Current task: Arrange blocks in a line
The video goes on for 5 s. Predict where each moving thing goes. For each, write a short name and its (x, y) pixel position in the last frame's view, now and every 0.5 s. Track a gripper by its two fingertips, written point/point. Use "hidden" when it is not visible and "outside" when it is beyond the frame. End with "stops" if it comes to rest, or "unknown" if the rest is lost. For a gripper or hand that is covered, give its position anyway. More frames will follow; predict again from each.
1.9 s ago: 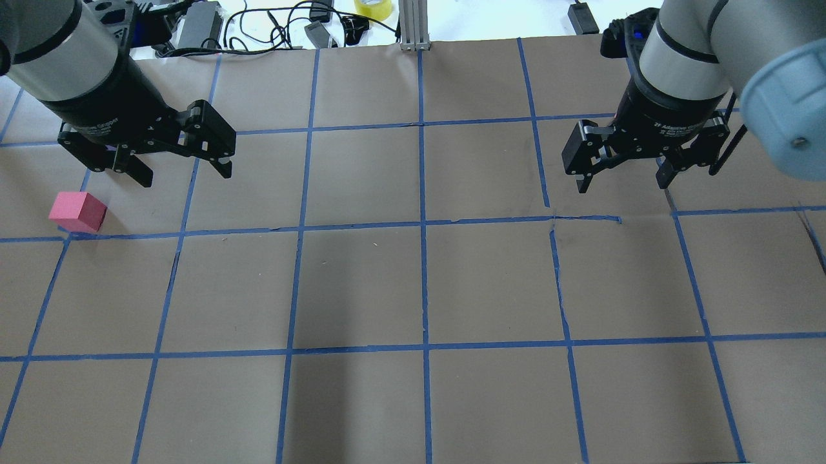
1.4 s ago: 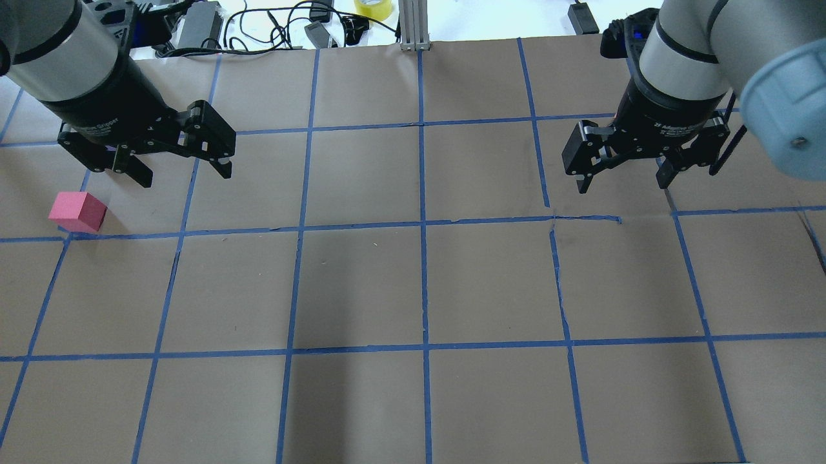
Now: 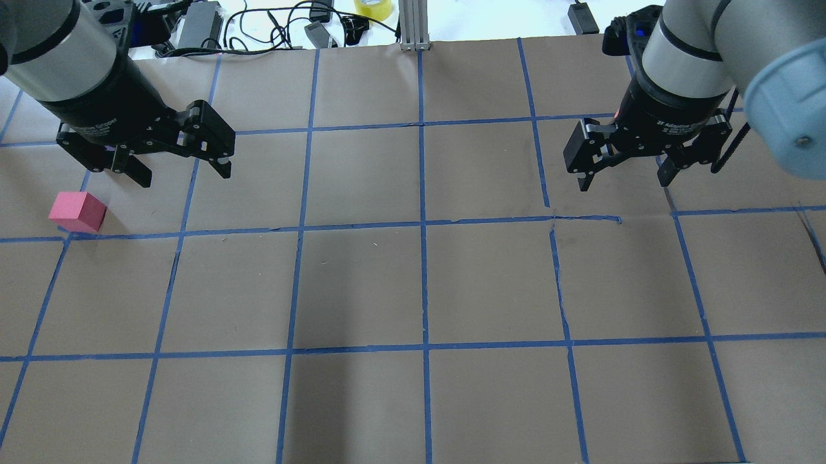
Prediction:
orange block: hidden hidden hidden (635, 120) (635, 120) (635, 120) (630, 118) (619, 115) (608, 112) (555, 117) (475, 131)
robot's right gripper: (585, 181)/(657, 176) (601, 170)/(673, 166) (633, 131)/(695, 125) (651, 122)/(705, 114) (634, 121)/(680, 115) (629, 121)/(671, 113) (625, 119)/(667, 111) (624, 116)/(659, 110) (623, 107)/(649, 103) (541, 108)/(569, 104) (455, 128)/(479, 124)

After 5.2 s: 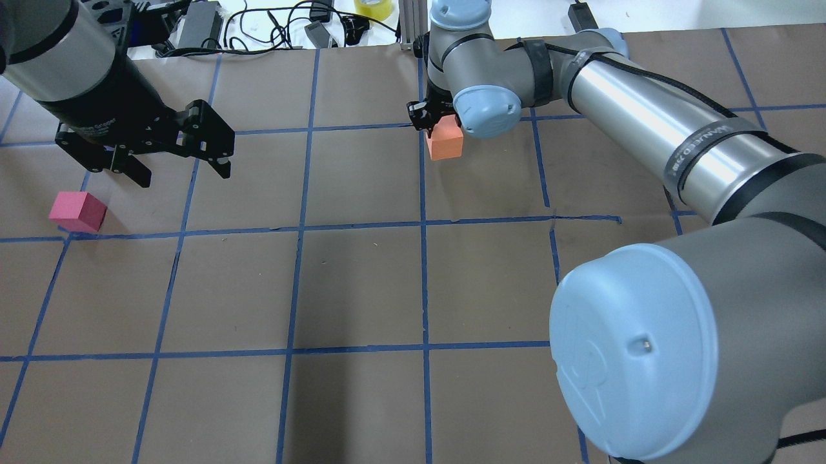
orange block: (445, 138) (416, 150) (405, 158) (400, 163) stops
robot's left gripper: (152, 181)/(225, 172) (153, 181)/(226, 172) (153, 181)/(226, 172) (153, 181)/(226, 172) (153, 182)/(226, 172) (172, 169)/(241, 160) (276, 134)/(329, 123) (336, 124)/(383, 116) (360, 147)/(404, 141) (373, 156)/(416, 152) (377, 161)/(418, 157)
robot's right gripper: (433, 134)/(457, 130) (404, 147)/(428, 143) (390, 158)/(415, 154) (383, 151)/(421, 146) (404, 126)/(452, 123) (494, 102)/(552, 97) (552, 151)/(618, 147) (555, 170)/(623, 167) (559, 168)/(627, 165) (581, 158)/(653, 155) (588, 160)/(661, 155)

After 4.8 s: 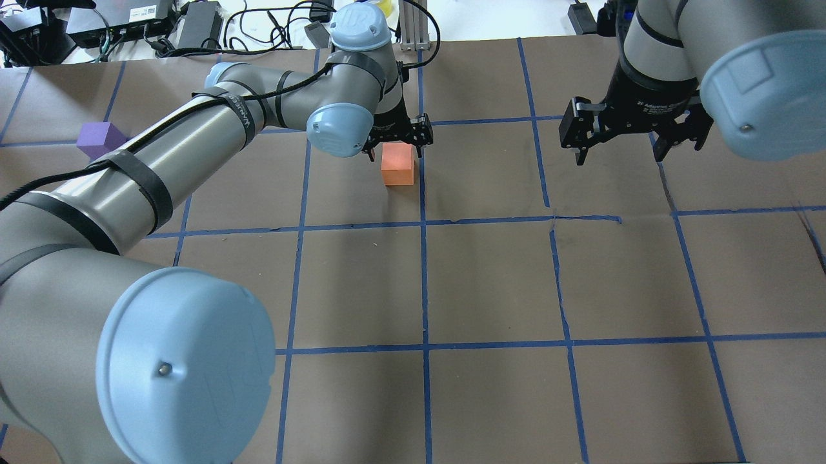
orange block: (398, 164) (397, 163) (392, 162) (330, 151) (269, 141) (174, 164) (85, 177) (78, 161) (78, 159) (80, 164) (88, 170)
robot's left gripper: (377, 160)/(420, 156) (377, 162)/(414, 160) (384, 158)/(406, 157) (348, 135)/(369, 135) (261, 132)/(283, 132) (158, 162)/(180, 161) (67, 176)/(88, 176) (57, 150)/(76, 150) (61, 156)/(80, 156) (67, 166)/(86, 165) (73, 169)/(92, 168)
robot's right gripper: (586, 160)/(659, 156) (590, 160)/(663, 151) (592, 156)/(664, 150) (592, 165)/(666, 166) (592, 184)/(667, 185) (585, 187)/(657, 188) (580, 152)/(648, 153) (579, 161)/(647, 162) (576, 170)/(645, 172) (579, 175)/(649, 178) (580, 176)/(650, 178)

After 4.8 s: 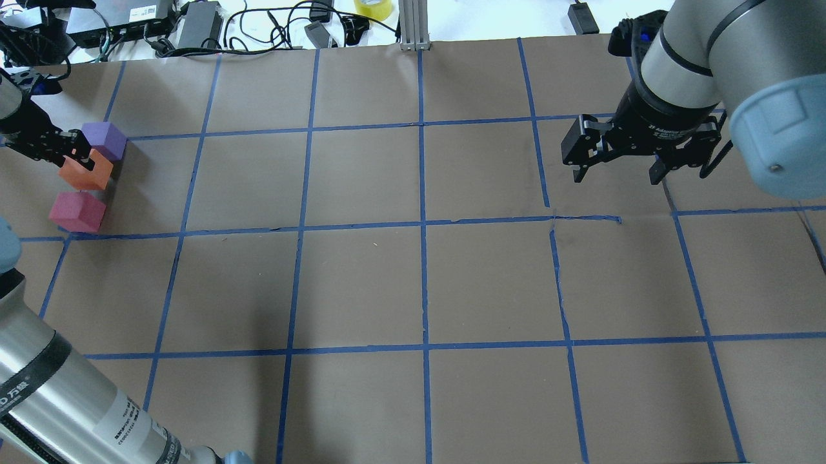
robot's left gripper: (71, 168)/(90, 167) (76, 171)/(95, 170) (79, 173)/(98, 172) (70, 171)/(101, 170) (56, 169)/(96, 168) (3, 162)/(51, 161) outside/(1, 153) (23, 139)/(91, 133) (153, 111)/(223, 107) (172, 114)/(243, 112) (179, 114)/(248, 110)

